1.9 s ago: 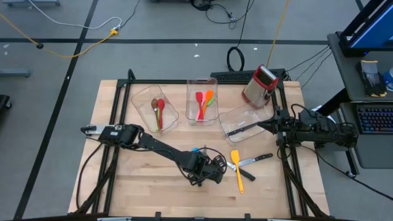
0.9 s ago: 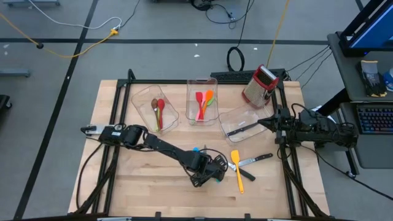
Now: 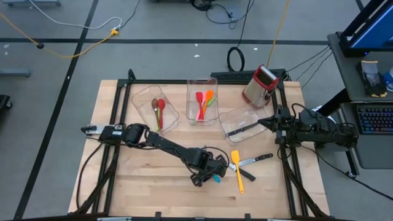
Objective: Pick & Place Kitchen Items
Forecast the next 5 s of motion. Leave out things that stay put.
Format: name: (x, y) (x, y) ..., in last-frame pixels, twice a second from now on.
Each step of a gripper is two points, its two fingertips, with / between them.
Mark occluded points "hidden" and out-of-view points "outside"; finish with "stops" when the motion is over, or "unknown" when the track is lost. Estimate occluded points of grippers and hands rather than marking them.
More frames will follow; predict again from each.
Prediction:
blue silicone spatula: (206, 165) (209, 162) (211, 159) (212, 157) stops
robot's left gripper: (210, 175)/(216, 171) (214, 171)/(214, 171) (216, 166)/(216, 166) (221, 159)/(221, 159) (218, 160)/(218, 160) (217, 164)/(224, 160) (214, 163)/(220, 158) (213, 166)/(218, 163) (213, 163)/(213, 163) stops

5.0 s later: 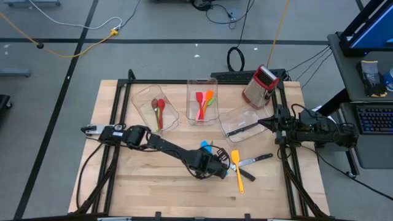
robot's left gripper: (214, 166)/(215, 165) (213, 163)/(217, 160) (210, 158)/(214, 154) (207, 157)/(211, 154) (209, 155)/(209, 155) (209, 157)/(209, 157) (212, 157)/(215, 156) (214, 158)/(221, 154) (206, 147)/(212, 144) (202, 144)/(208, 142) (202, 145)/(208, 142)

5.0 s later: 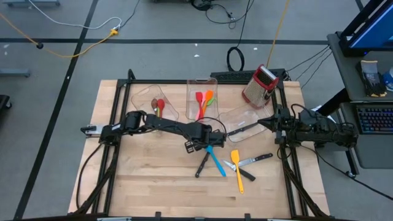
blue silicone spatula: (214, 158) (214, 158) (214, 158) (213, 159) (212, 159) (212, 150) (212, 134) (211, 119) (204, 102) (199, 97) (201, 101)
robot's left gripper: (202, 145)/(208, 142) (200, 145)/(211, 141) (202, 149)/(210, 144) (201, 148)/(207, 146) (204, 145)/(204, 145) (208, 141)/(208, 141) (211, 131)/(212, 131) (211, 107)/(211, 107) (203, 77)/(203, 77) (194, 83)/(195, 83) (198, 87)/(199, 87)

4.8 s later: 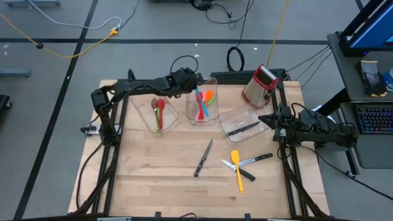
blue silicone spatula: (201, 100) (202, 103) (203, 106) (206, 106) stops
robot's left gripper: (195, 85)/(195, 85) (198, 89)/(198, 89) (199, 93)/(201, 92) (203, 90)/(208, 88) (217, 92)/(221, 91) (224, 118)/(228, 118) (216, 144)/(221, 144) (204, 153)/(209, 154) (204, 157)/(209, 158) (200, 156)/(205, 157) (200, 162)/(205, 164)

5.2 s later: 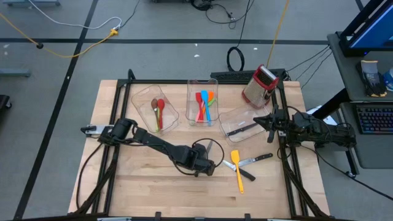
black-handled knife: (203, 158) (203, 158) (203, 158) (204, 157) (206, 155) (209, 153) (214, 143) (224, 120) (233, 98) (235, 92) (237, 92)
robot's left gripper: (199, 161)/(205, 164) (199, 160)/(204, 162) (196, 164)/(201, 166) (196, 163)/(197, 163) (198, 157)/(200, 157) (206, 163)/(208, 164) (215, 145)/(216, 145) (223, 127)/(224, 128) (227, 105)/(228, 106) (228, 99)/(229, 100) (234, 97)/(235, 98)
robot's right gripper: (253, 119)/(253, 119) (253, 119)/(253, 119) (253, 119)/(253, 119) (253, 119)/(253, 119) (253, 119)/(253, 119) (253, 119)/(253, 119) (253, 119)/(253, 119) (254, 117)/(254, 117) (254, 116)/(254, 116) (255, 113)/(255, 113) (250, 112)/(250, 112)

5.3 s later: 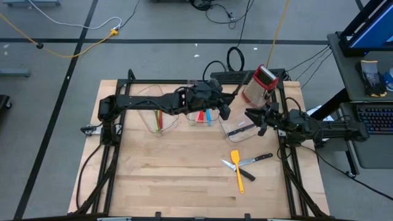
black-handled knife: (237, 91) (239, 91) (241, 95) (242, 97) (243, 98) (243, 98) (243, 98) (244, 93) (247, 95) (249, 98) (248, 101)
robot's left gripper: (233, 95)/(234, 97) (235, 95)/(236, 96) (236, 99)/(237, 100) (237, 98)/(238, 100) (240, 99)/(241, 100) (240, 102)/(241, 104) (240, 103)/(241, 104) (238, 100)/(242, 105) (235, 102)/(239, 108) (227, 113)/(231, 118) (220, 116)/(224, 122)
robot's right gripper: (245, 112)/(246, 110) (237, 110)/(239, 104) (235, 108)/(238, 102) (235, 108)/(237, 102) (233, 106)/(236, 102) (230, 105)/(233, 101) (231, 104)/(232, 103) (234, 102)/(234, 101) (240, 102)/(240, 102) (239, 107)/(239, 107) (240, 109)/(240, 109)

